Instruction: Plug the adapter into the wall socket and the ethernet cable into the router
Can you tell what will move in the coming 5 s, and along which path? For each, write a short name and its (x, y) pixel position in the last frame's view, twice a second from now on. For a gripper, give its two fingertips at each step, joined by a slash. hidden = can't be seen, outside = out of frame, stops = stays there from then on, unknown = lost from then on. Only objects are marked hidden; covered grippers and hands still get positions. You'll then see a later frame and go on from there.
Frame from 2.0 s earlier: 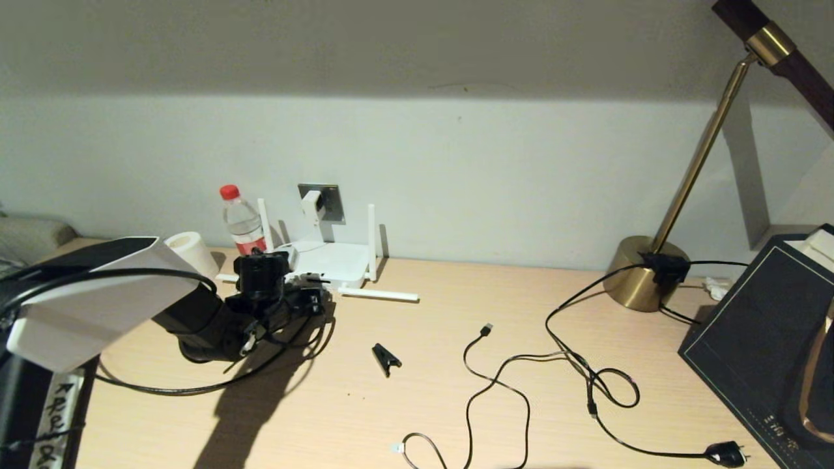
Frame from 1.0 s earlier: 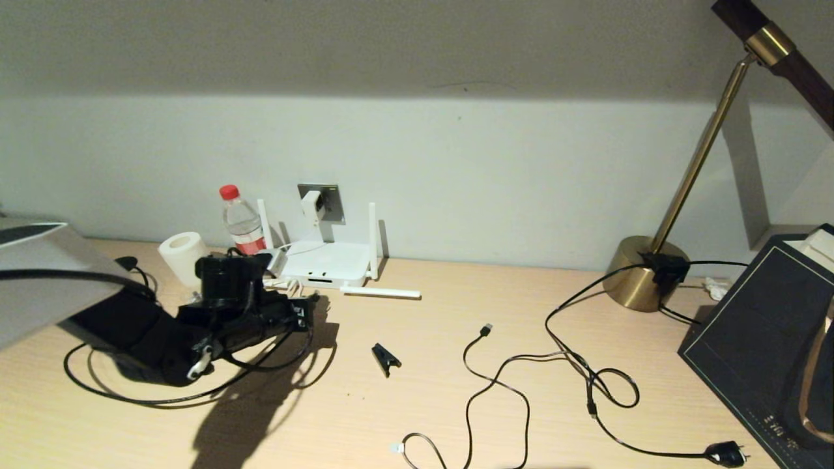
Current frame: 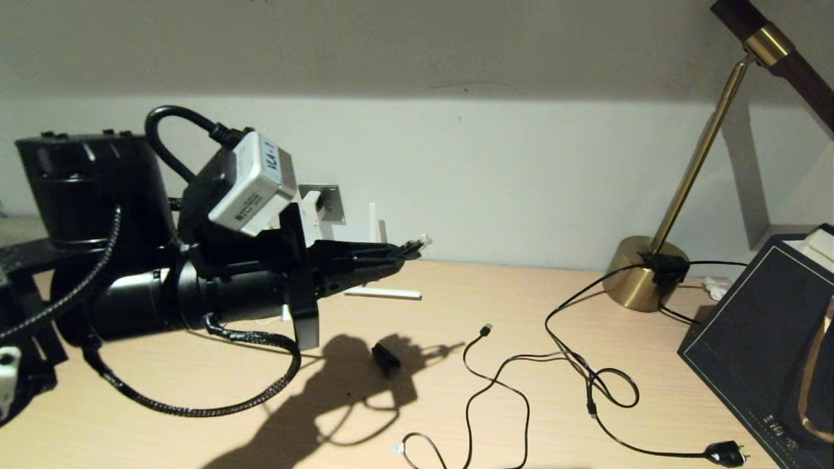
black ethernet cable: (267, 289) (302, 294) (333, 300) (345, 306) (353, 309) (364, 310) (371, 311) stops
robot's left gripper: (394, 249)/(395, 253) (459, 230)/(460, 234) (529, 259)/(530, 264) (548, 264)/(549, 269) (559, 273)/(560, 277) (575, 278)/(576, 283) (582, 278)/(583, 283) (585, 282)/(586, 288) (581, 291)/(582, 296) (576, 287)/(578, 292) (575, 254)/(591, 307)
robot's right gripper: outside outside (723, 245)/(723, 245) (665, 261)/(656, 268) (639, 251)/(621, 272) (622, 256)/(607, 280) (613, 267)/(599, 288) (599, 280)/(596, 285) stops

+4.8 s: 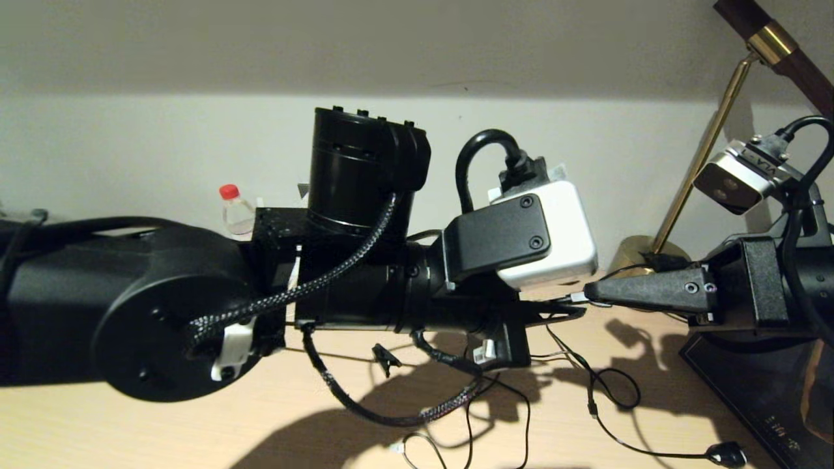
black ethernet cable: (371, 315) (369, 303) (349, 257) (332, 249) (331, 257) (331, 263) (330, 265) (328, 267) (326, 268) stops
robot's left gripper: (574, 274)/(581, 297) (537, 222)/(561, 303) (484, 151)/(515, 255) (471, 85)/(519, 203) (480, 107)/(516, 234) (477, 125)/(505, 244) (468, 124)/(496, 238) (467, 131)/(491, 241) (468, 130)/(491, 238) (470, 133)/(493, 240) (479, 168)/(489, 219)
robot's right gripper: (595, 285)/(594, 287) (596, 264)/(595, 269) (565, 170)/(564, 183) (524, 152)/(523, 164) (515, 163)/(515, 174) (515, 168)/(516, 180) (514, 171)/(514, 183) (508, 175)/(508, 187) (502, 178)/(503, 190) (498, 184)/(499, 196) (497, 186)/(498, 197)

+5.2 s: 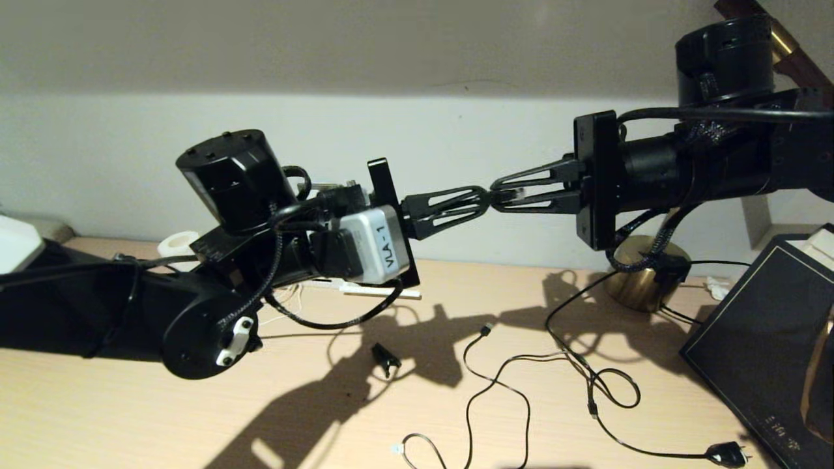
black ethernet cable: (323, 271) (324, 271) (305, 283) (275, 294) (238, 328) (218, 367) (214, 387) (215, 392) (215, 374) (218, 361) (222, 348)
robot's left gripper: (486, 194)/(486, 198) (495, 198)/(496, 203) (471, 209)/(473, 214) (386, 218)/(388, 221) (322, 239)/(325, 239) (305, 268)/(307, 268) (294, 297)/(297, 297) (292, 315)/(294, 315) (284, 299)/(287, 299) (295, 292)/(298, 292) (299, 293)/(301, 293)
robot's right gripper: (497, 186)/(498, 198) (495, 188)/(496, 200) (513, 149)/(519, 210) (628, 139)/(629, 179) (814, 268)/(815, 269) outside outside stops

